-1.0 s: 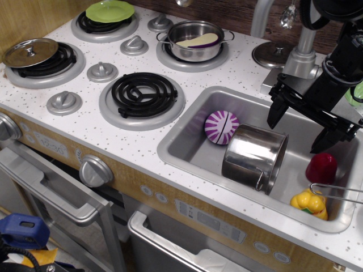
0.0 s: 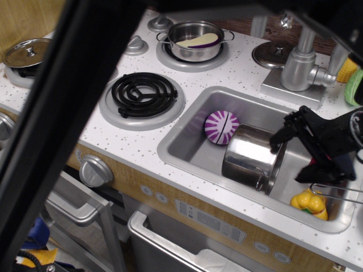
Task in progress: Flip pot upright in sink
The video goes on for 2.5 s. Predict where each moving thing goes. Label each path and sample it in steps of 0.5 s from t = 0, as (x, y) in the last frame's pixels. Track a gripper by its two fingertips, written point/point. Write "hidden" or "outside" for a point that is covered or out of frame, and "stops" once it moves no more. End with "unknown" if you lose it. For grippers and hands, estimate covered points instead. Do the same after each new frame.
tall steel pot: (255, 158) (255, 158) (255, 158) (249, 156) (250, 157) (264, 164)
black gripper: (271, 142)/(296, 180) (263, 133)/(281, 172) (249, 138)/(265, 173) (243, 133)/(257, 151) (228, 134)/(241, 144) (224, 150)/(240, 155)

